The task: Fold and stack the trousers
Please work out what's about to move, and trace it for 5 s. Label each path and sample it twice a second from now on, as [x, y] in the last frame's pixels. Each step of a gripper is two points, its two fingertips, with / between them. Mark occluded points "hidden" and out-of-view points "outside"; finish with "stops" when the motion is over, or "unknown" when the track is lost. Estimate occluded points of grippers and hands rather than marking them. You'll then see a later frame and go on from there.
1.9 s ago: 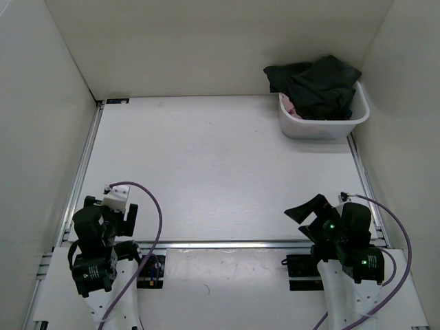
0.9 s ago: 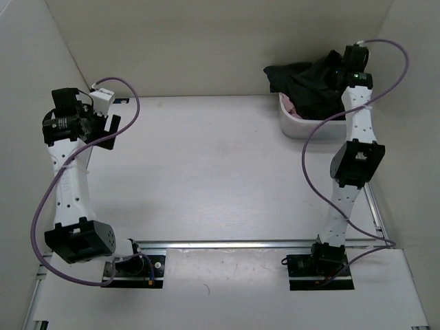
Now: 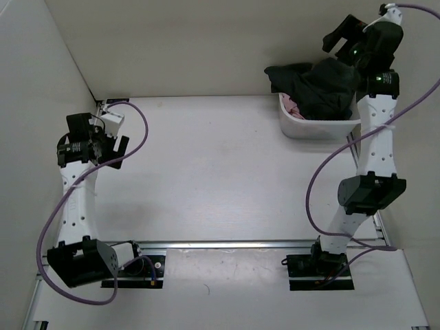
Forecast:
black trousers: [317, 88] [316, 87] [311, 80] [274, 96] [229, 142] [217, 168] [204, 194] [206, 196] [220, 196] [230, 196] [228, 193]
robot's left gripper: [95, 150]/[119, 159] [98, 152]/[121, 160] [98, 154]/[122, 161] [93, 152]/[118, 159] [85, 145]/[112, 152] [94, 204]/[113, 218] [82, 236]/[105, 243] [81, 239]/[104, 245] [81, 238]/[104, 245] [72, 242]/[96, 245] [89, 244]/[90, 245]
robot's right gripper: [326, 39]/[347, 51] [298, 104]/[310, 111] [329, 80]/[329, 80] [258, 29]/[258, 29] [238, 92]/[238, 92] [270, 148]/[290, 155] [238, 183]/[260, 185] [259, 167]/[259, 167] [330, 148]/[351, 164] [294, 203]/[304, 225] [274, 206]/[286, 224]

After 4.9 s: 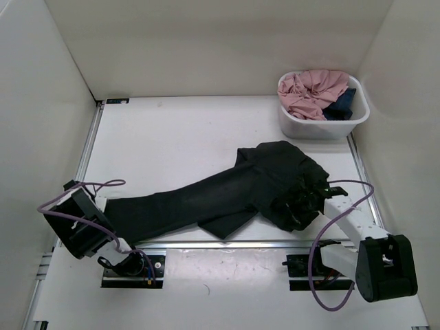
black trousers: [229, 195] [222, 180] [224, 180] [231, 196] [230, 204] [230, 204] [231, 204] [233, 196] [233, 191] [229, 195] [226, 198]
robot's left gripper: [89, 245]/[90, 245] [73, 209]/[74, 209] [69, 170]/[70, 170] [81, 217]/[84, 218] [66, 163]/[87, 173] [182, 172]/[190, 185] [180, 182]/[187, 192] [176, 170]/[177, 171] [128, 119]/[129, 120] [108, 184]/[115, 187] [101, 145]/[119, 150]
robot's right gripper: [274, 206]/[287, 224] [304, 189]/[304, 189] [343, 155]/[343, 155] [353, 197]/[354, 200] [346, 180]/[363, 200] [322, 182]/[341, 198] [314, 192]/[332, 207] [311, 203]/[327, 218] [311, 203]/[327, 218] [317, 193]/[336, 207] [322, 167]/[340, 180]

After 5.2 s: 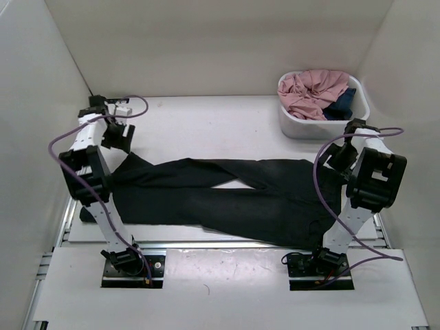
black trousers: [226, 198] [225, 198] [224, 195] [216, 184] [216, 173] [219, 194] [219, 194] [219, 194] [215, 187] [215, 205] [215, 206]
robot's left gripper: [112, 148]/[130, 152] [129, 164]/[136, 165] [124, 147]/[124, 147] [107, 135]/[107, 135] [99, 111]/[100, 111] [113, 180]/[114, 180] [115, 187]/[116, 188] [116, 189]/[116, 189] [95, 153]/[96, 153] [107, 205]/[107, 205] [103, 202]/[103, 202]
robot's right gripper: [319, 173]/[337, 186] [322, 180]/[332, 188] [331, 177]/[331, 177] [334, 176]/[336, 177] [336, 159]/[337, 160] [322, 192]/[333, 209] [344, 146]/[354, 170] [317, 164]/[320, 168] [339, 159]/[340, 160] [330, 196]/[340, 215] [329, 178]/[341, 197]

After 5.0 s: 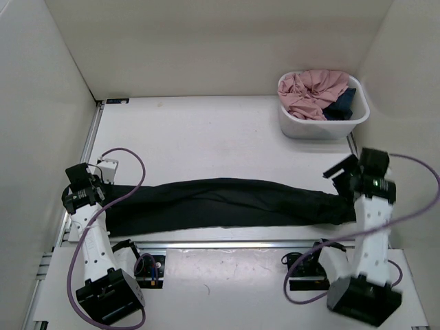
black trousers: [215, 206] [215, 206] [220, 208] [220, 209] [215, 206] [209, 198] [204, 181] [213, 200] stops
robot's left gripper: [103, 202]/[103, 202] [104, 195]/[105, 195] [101, 196]/[102, 196] [107, 194]/[107, 194] [102, 173]/[103, 173] [97, 158]/[98, 158] [94, 130]/[95, 130] [96, 194]/[97, 194] [99, 217]/[99, 217] [88, 237]/[108, 244] [79, 205]/[98, 209]
robot's right gripper: [325, 176]/[339, 194] [290, 185]/[290, 185] [296, 227]/[296, 227] [291, 212]/[313, 221] [284, 234]/[310, 238] [300, 218]/[300, 218] [307, 151]/[307, 151] [312, 189]/[312, 189] [309, 202]/[309, 202] [303, 205]/[315, 205] [296, 187]/[308, 188]

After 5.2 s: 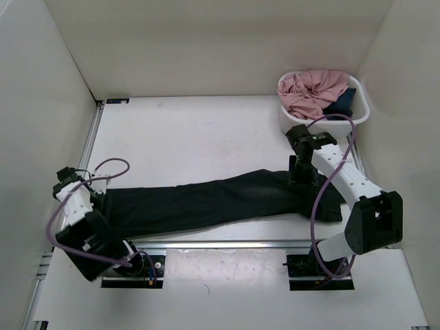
robot's left gripper: [92, 222]/[109, 223] [89, 214]/[104, 212] [93, 216]/[97, 215] [94, 221]/[94, 221] [82, 193]/[82, 193] [87, 189]/[87, 189] [84, 193]/[99, 192] [106, 216]/[120, 216] stops
robot's right gripper: [295, 189]/[307, 190] [299, 197]/[309, 198] [302, 194]/[312, 195] [303, 194]/[313, 195] [308, 194]/[318, 195] [312, 195]/[326, 196] [319, 196]/[334, 213] [315, 212]/[323, 224] [341, 198]/[341, 198] [329, 191]/[342, 208] [327, 191]/[337, 210]

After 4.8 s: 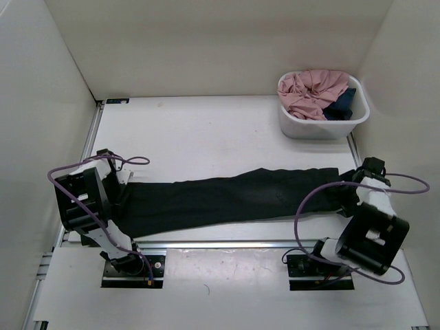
black trousers: [213, 199] [210, 198] [226, 184] [222, 176] [205, 176] [199, 178] [197, 179] [197, 179] [197, 181] [197, 181] [245, 173]
robot's left gripper: [106, 214]/[120, 217] [105, 212]/[119, 215] [114, 159]/[129, 162] [117, 173]/[132, 175] [120, 175]/[136, 177] [120, 175]/[136, 177] [115, 172]/[131, 175] [156, 146]/[170, 155] [204, 179]/[213, 191] [205, 179]/[214, 191] [187, 163]/[199, 176]
robot's right gripper: [327, 191]/[339, 211] [329, 192]/[329, 193] [364, 181]/[365, 183] [329, 146]/[332, 147] [231, 165]/[233, 164] [212, 177]/[217, 176] [209, 169]/[218, 166] [254, 181]/[254, 181] [263, 171]/[285, 177] [264, 187]/[268, 190] [310, 160]/[311, 160]

